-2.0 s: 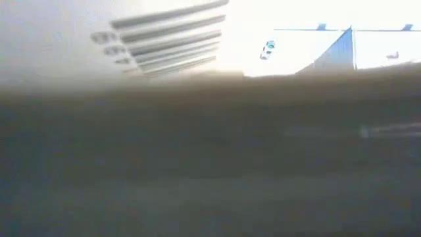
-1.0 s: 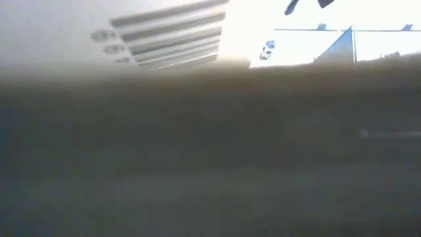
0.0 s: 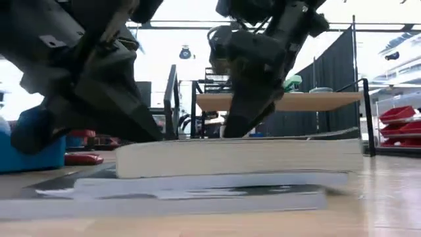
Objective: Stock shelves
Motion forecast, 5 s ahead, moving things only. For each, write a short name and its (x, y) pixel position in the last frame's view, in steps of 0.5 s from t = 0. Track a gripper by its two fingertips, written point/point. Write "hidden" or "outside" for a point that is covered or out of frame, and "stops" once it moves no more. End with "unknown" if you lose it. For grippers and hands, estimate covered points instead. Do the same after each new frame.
thick paperback with yellow title: (239, 157) (222, 154) (221, 146) (200, 151) (195, 152) (200, 152) (209, 151) (219, 151) (229, 150) (250, 141) (272, 131)
thin gray-green book: (210, 179) (196, 177) (199, 174) (192, 174) (189, 174) (188, 174) (184, 174) (179, 174) (174, 174) (200, 173) (225, 173)
dark book with white illustration: (151, 194) (139, 188) (139, 188) (135, 188) (134, 188) (134, 188) (121, 186) (105, 185) (89, 183) (108, 185) (128, 187)
blue tape dispenser: (23, 143) (23, 143) (23, 143) (23, 143) (24, 143) (5, 140) (0, 140) stops
left gripper: (155, 150)/(162, 141) (146, 103)/(155, 99) (157, 142)/(178, 126) (149, 115)/(177, 91) (124, 137)/(156, 118) (155, 142)/(185, 122) (159, 145)/(188, 128) (153, 149)/(181, 137) (146, 153)/(174, 146) (163, 151)/(195, 140) (181, 149)/(216, 134)
right gripper: (225, 140)/(234, 141) (276, 117)/(284, 118) (287, 135)/(297, 137) (288, 146)/(298, 148) (288, 149)/(298, 150) (290, 149)/(300, 150) (295, 150)/(305, 151) (299, 150)/(310, 152) (304, 151)/(314, 153) (314, 154)/(325, 155) (324, 156)/(335, 158)

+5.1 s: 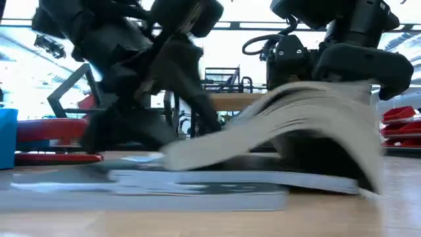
thick paperback with yellow title: (276, 129) (322, 105) (324, 105) (280, 142) (214, 51) (186, 3) (170, 33) (154, 64) (151, 85) (158, 101) (165, 108)
thin gray-green book: (230, 172) (230, 167) (230, 167) (220, 169) (214, 165) stops
dark book with white illustration: (132, 188) (141, 188) stops
left gripper: (184, 149)/(220, 133) (235, 118)/(264, 86) (261, 84)/(271, 43) (225, 121)/(241, 118) (187, 23)/(199, 18) outside outside (140, 70)/(147, 68) (144, 78)/(151, 76) (151, 92)/(158, 90) (160, 97)/(168, 96)
right gripper: (326, 157)/(337, 158) (335, 157)/(347, 158) (335, 151)/(347, 153) (331, 149)/(343, 151) (382, 154)/(399, 158) (382, 154)/(401, 157) (378, 150)/(397, 152) (375, 146)/(392, 147) (373, 144)/(390, 145) stops

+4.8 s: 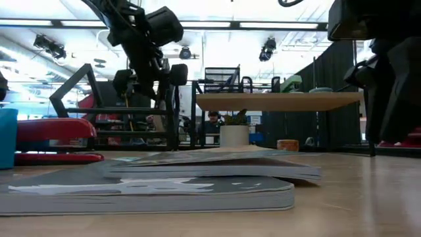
thick paperback with yellow title: (162, 111) (169, 103) (170, 101) (170, 101) (170, 101) (170, 101) (169, 101) (167, 101) (167, 101) (167, 101) (171, 101)
black metal book rack: (116, 111) (123, 110) (124, 110) (124, 110) (124, 110) (124, 110) (124, 110) (122, 111) (123, 111) (123, 111) (127, 110)
left gripper: (155, 100)/(162, 99) (167, 92)/(177, 92) (160, 82)/(169, 84) (142, 82)/(146, 83) (114, 100)/(118, 100) (96, 120)/(101, 120) (97, 132)/(103, 131) (101, 137)/(109, 135) (114, 87)/(118, 85) (130, 81)/(134, 80) (148, 88)/(151, 87)
right gripper: (371, 143)/(388, 144) (370, 142)/(387, 143) (367, 141)/(384, 142) (364, 138)/(378, 138) (350, 131)/(362, 133) (339, 127)/(350, 129) (337, 128)/(349, 130) (337, 128)/(349, 130) (337, 128)/(349, 130) (337, 126)/(349, 128) (322, 122)/(332, 124)

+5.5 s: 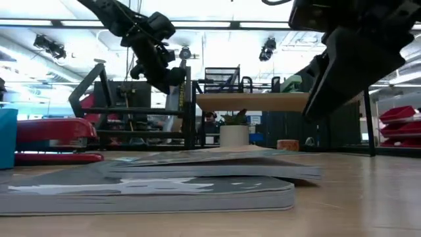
thin gray-green book: (214, 165) (214, 165) (214, 165) (214, 165) (214, 165) (214, 165) (219, 164) (266, 166) (284, 167) (289, 167) (306, 147)
dark book with white illustration: (141, 188) (141, 188) (141, 188) (141, 188) (141, 188) (141, 188) (141, 188) (191, 189) (217, 187) (224, 187) (230, 185)
left gripper: (166, 94)/(170, 93) (171, 96)/(175, 95) (173, 84)/(177, 83) (180, 43)/(185, 42) (189, 12)/(195, 11) (176, 70)/(184, 69) (119, 144)/(139, 150) (146, 166)/(183, 161) (169, 167)/(211, 160) (189, 167)/(236, 149) (223, 138)/(267, 104)
right gripper: (304, 117)/(311, 120) (294, 113)/(300, 116) (288, 109)/(294, 113) (297, 89)/(303, 93) (308, 78)/(315, 82) (317, 121)/(324, 125) (311, 139)/(318, 143) (314, 151)/(321, 155) (326, 164)/(335, 167) (324, 165)/(334, 168) (356, 166)/(366, 169)

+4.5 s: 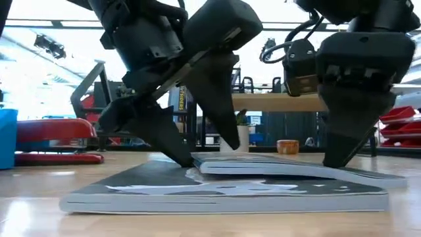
thin gray-green book: (289, 167) (306, 147) (312, 125) (302, 98) (260, 66) (209, 49) (158, 33) (161, 61) (164, 89) (168, 103) (172, 99)
dark book with white illustration: (224, 187) (230, 185) (232, 184) (228, 184) (210, 184) stops
left gripper: (189, 167)/(236, 149) (223, 138)/(267, 104) (260, 112)/(295, 70) (284, 86)/(305, 50) (247, 52)/(255, 48) (199, 45)/(207, 42) (151, 37)/(158, 37) (156, 64)/(163, 64) (161, 92)/(169, 91) (164, 106)/(174, 103) (166, 97)/(180, 93)
right gripper: (324, 165)/(334, 168) (356, 166)/(366, 169) (362, 155)/(372, 159) (359, 146)/(370, 151) (380, 167)/(396, 174) (379, 165)/(396, 171) (378, 163)/(396, 169) (374, 162)/(391, 165) (369, 161)/(385, 162) (367, 160)/(382, 160) (365, 160)/(381, 159)

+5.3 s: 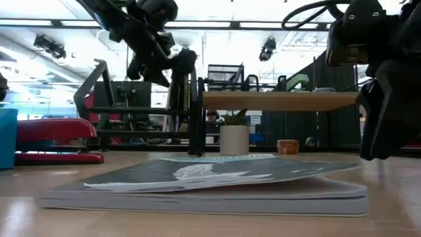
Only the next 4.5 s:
dark book with white illustration: (209, 184) (209, 184) (209, 184) (209, 184) (197, 185) (193, 186) (192, 186) (203, 188) (234, 194) (247, 194)
left gripper: (168, 86)/(183, 86) (168, 56)/(184, 52) (180, 49)/(187, 43) (166, 68)/(173, 61) (183, 97)/(208, 56) (161, 128)/(194, 86) (128, 159)/(168, 125) (113, 180)/(155, 149) (122, 186)/(161, 150) (130, 184)/(164, 153)
right gripper: (365, 159)/(381, 159) (365, 159)/(381, 159) (360, 157)/(375, 156) (303, 134)/(311, 137) (293, 160)/(305, 163) (292, 166)/(304, 170) (293, 167)/(305, 171) (296, 169)/(311, 173) (304, 171)/(326, 175) (316, 172)/(335, 176)

